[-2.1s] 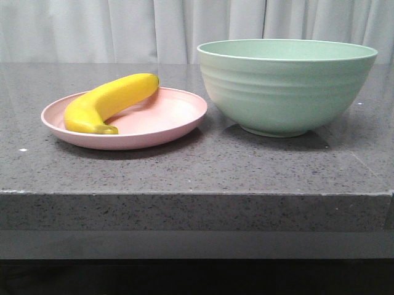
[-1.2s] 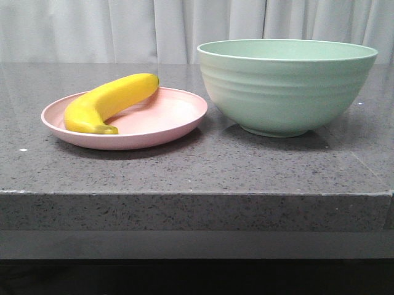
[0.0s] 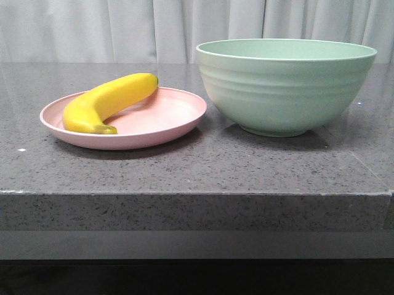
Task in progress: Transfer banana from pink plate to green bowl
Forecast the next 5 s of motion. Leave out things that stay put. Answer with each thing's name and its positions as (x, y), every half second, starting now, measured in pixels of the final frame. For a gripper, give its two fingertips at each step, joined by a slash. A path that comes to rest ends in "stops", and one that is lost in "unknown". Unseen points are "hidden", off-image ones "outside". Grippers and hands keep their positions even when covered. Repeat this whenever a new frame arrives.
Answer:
yellow banana: (107, 101) (107, 101) (107, 101) (107, 101) (107, 101) (98, 76) (86, 43) (74, 11) (62, 3) (51, 3) (43, 2)
left gripper: outside outside outside (14, 36)/(87, 31) (64, 92)/(127, 97) outside outside outside outside outside outside

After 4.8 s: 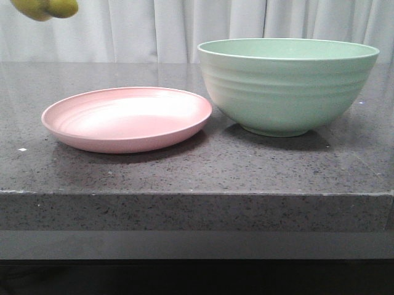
yellow banana: (43, 2) (43, 2) (43, 2) (43, 3) (57, 4) (122, 8) (188, 13) (229, 24) (252, 41) (266, 53) (266, 57)

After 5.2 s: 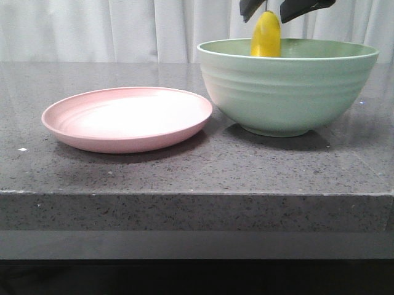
right gripper: (244, 20)/(283, 21) (255, 22)/(273, 18) outside outside outside outside outside outside outside outside outside

